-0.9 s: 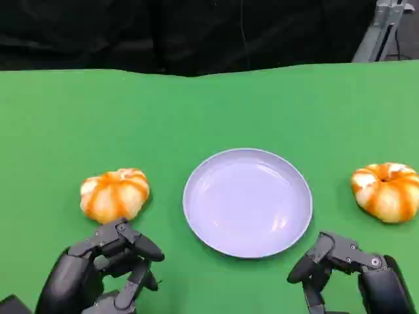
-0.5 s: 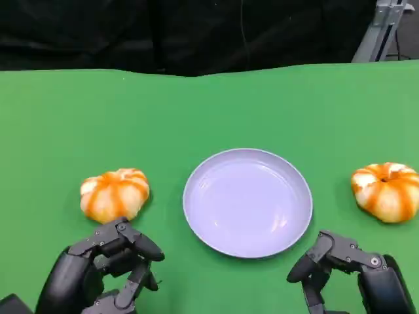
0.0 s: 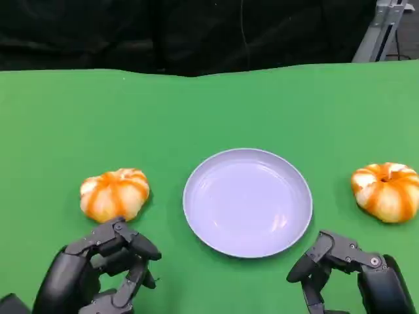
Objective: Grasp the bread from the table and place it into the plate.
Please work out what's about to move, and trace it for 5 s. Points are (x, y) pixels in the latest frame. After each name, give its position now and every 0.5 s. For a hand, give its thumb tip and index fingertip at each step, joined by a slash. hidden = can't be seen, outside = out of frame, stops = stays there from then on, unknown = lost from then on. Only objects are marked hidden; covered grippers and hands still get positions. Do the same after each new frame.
orange striped bread: (115, 195) (115, 195) (115, 195) (115, 195) (124, 189) (146, 168) (143, 170) (178, 167) (227, 164) (233, 169) (231, 197)
left robot hand: (154, 287)/(160, 257) (141, 230)/(148, 175) (133, 210)/(132, 151) (128, 212)/(131, 168) (134, 208)/(143, 171) (156, 191)/(162, 161) (152, 195)/(159, 162) (183, 194)/(193, 160) (228, 191)/(240, 157) (234, 195)/(247, 162) (228, 220)/(251, 183)
right robot hand: (312, 287)/(288, 280) (311, 282)/(288, 275) (310, 281)/(287, 275) (309, 283)/(286, 277) (309, 285)/(286, 279) (309, 283)/(286, 277) (309, 283)/(286, 277) (307, 284)/(284, 278) (305, 286)/(281, 279) stops

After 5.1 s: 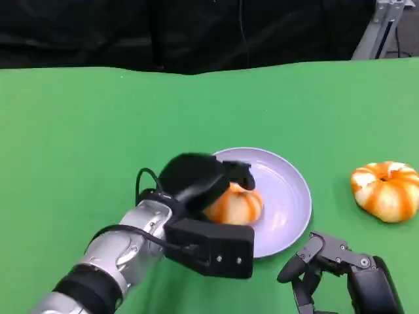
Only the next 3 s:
left robot hand: (226, 226)/(251, 188) (234, 224)/(263, 156) (233, 214)/(251, 129) (206, 206)/(218, 128) (189, 210)/(200, 147) (160, 257)/(167, 217) (142, 285)/(147, 260)

